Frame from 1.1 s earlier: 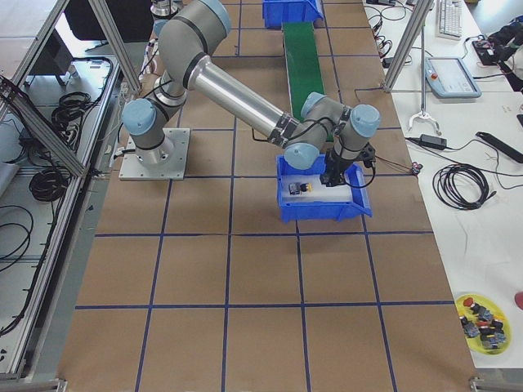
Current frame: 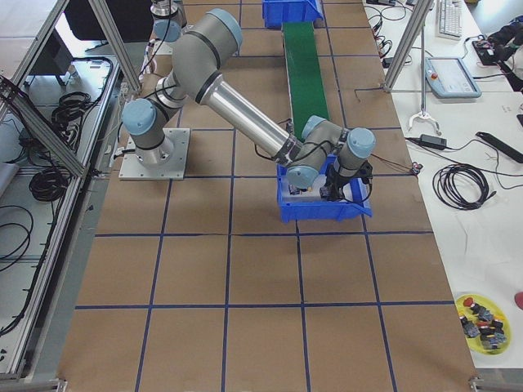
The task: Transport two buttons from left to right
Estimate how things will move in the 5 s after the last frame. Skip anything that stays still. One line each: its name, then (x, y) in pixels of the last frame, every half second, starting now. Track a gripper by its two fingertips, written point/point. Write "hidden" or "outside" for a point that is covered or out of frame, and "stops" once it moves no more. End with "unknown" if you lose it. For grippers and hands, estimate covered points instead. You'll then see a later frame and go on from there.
robot's right gripper: (328, 187)/(331, 201) (335, 170)/(341, 191) (336, 142)/(343, 163) (322, 97)/(323, 119) (291, 28)/(292, 47) (277, 51)/(279, 69) (277, 51)/(277, 67) (278, 44)/(280, 59) stops

